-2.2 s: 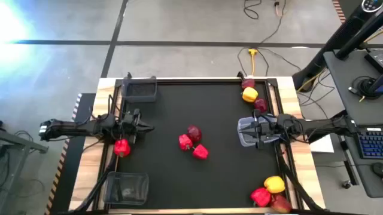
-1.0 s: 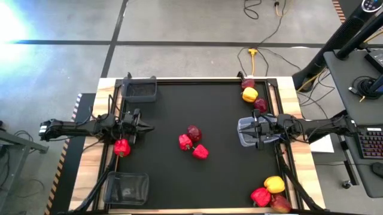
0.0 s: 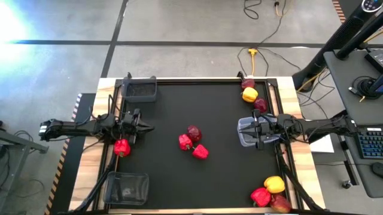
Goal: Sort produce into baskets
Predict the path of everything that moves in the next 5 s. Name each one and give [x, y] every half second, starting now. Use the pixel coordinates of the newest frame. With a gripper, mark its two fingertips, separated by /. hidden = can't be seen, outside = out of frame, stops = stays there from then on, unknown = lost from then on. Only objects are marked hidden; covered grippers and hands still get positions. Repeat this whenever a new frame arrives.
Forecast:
dark red apple: hidden [135, 131] [135, 131] [135, 131] [135, 131] [135, 131] [135, 130] [134, 126] [134, 115] [133, 104] [133, 92]
left gripper: [154, 127]/[154, 128] [150, 118]/[150, 120] [154, 118]/[154, 120] [153, 121]/[151, 129] [143, 122]/[141, 137] [135, 123]/[135, 140] [134, 124]/[133, 138] [134, 120]/[133, 132] [132, 110]/[135, 121] [130, 100]/[136, 108] [127, 90]/[138, 94]

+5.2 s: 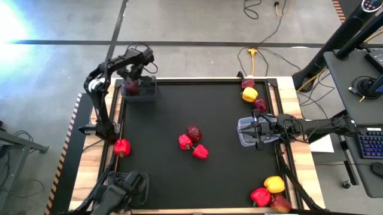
dark red apple: [194, 133] [194, 133] [194, 133] [194, 133] [194, 133] [194, 133] hidden hidden hidden hidden [147, 89]
left gripper: [126, 85]/[139, 89] [127, 81]/[144, 87] [178, 116]/[176, 131] [191, 127]/[186, 142] [194, 127]/[189, 142] [194, 127]/[188, 142] [193, 127]/[189, 140] [181, 107]/[181, 120] [148, 89]/[155, 101] [141, 84]/[149, 96] [140, 84]/[150, 95]

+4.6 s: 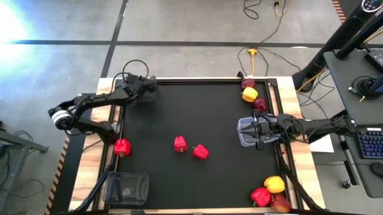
left gripper: [141, 84]/[149, 96] [140, 82]/[151, 94] [141, 76]/[153, 87] [175, 113]/[174, 127] [190, 130]/[183, 150] [189, 126]/[184, 147] [187, 122]/[185, 143] [189, 124]/[186, 144] [190, 124]/[186, 144] [189, 124]/[185, 144] [187, 122]/[184, 143]
right gripper: [238, 131]/[238, 130] [238, 131]/[238, 130] [238, 131]/[238, 130] [238, 131]/[238, 130] [238, 131]/[238, 130] [237, 119]/[237, 118] [236, 107]/[236, 106] [246, 115]/[248, 104] [252, 112]/[258, 99] [254, 112]/[262, 98] [256, 112]/[263, 100]

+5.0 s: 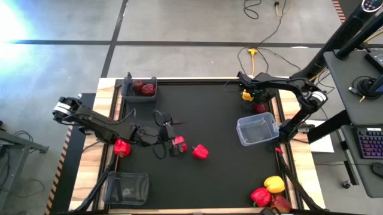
dark red apple: [260, 107] [251, 106] [203, 106] [184, 112] [180, 116] [180, 116] [180, 116] [180, 116] [182, 115] [169, 101] [150, 93]
left gripper: [187, 122]/[184, 143] [173, 125]/[169, 145] [169, 125]/[165, 145] [165, 126]/[161, 146] [163, 122]/[162, 142] [165, 117]/[165, 139] [170, 112]/[172, 132] [177, 109]/[179, 128] [180, 108]/[182, 123] [167, 95]/[171, 108] [147, 87]/[153, 99]
right gripper: [256, 112]/[263, 100] [248, 112]/[254, 100] [202, 112]/[203, 99] [185, 119]/[184, 105] [181, 123]/[180, 109] [186, 123]/[188, 106] [203, 146]/[204, 124] [208, 156]/[207, 134] stops

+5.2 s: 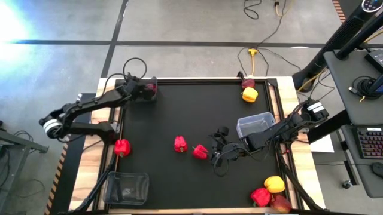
dark red apple: [248, 84] [248, 84] [248, 84] [248, 84] [248, 84] [243, 86] [221, 97] [199, 108] [181, 119] [180, 126] [181, 131]
left gripper: [139, 85]/[146, 97] [140, 87]/[148, 100] [149, 91]/[159, 106] [164, 121]/[168, 135] [165, 120]/[170, 135] [166, 121]/[171, 136] [166, 121]/[171, 137] [165, 121]/[170, 139] [165, 121]/[170, 140] [166, 120]/[169, 139] [169, 118]/[173, 136]
right gripper: [209, 156]/[208, 136] [212, 144]/[212, 124] [220, 113]/[221, 96] [238, 91]/[248, 79] [241, 90]/[253, 78] [238, 92]/[248, 81] [218, 103]/[224, 92] [198, 115]/[199, 102] [181, 125]/[180, 112] [184, 133]/[182, 119] [198, 146]/[197, 126]

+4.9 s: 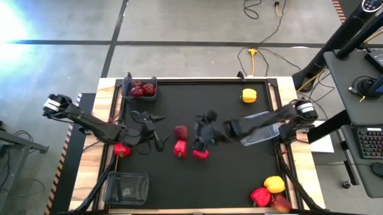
dark red apple: [181, 132] [180, 130] [182, 131] [186, 137] hidden hidden hidden hidden hidden [138, 81] [138, 80]
red bell pepper: [180, 149] [180, 149] [180, 150] [175, 155] stops
left gripper: [166, 117]/[169, 136] [176, 121]/[183, 136] [180, 125]/[187, 139] [184, 131]/[184, 145] [183, 127]/[181, 140] [158, 100]/[160, 113] [139, 84]/[146, 96] [137, 81]/[145, 93] [135, 80]/[144, 91] [134, 79]/[146, 91] [136, 79]/[149, 92]
right gripper: [194, 141]/[194, 121] [206, 159]/[205, 141] [209, 159]/[208, 141] stops

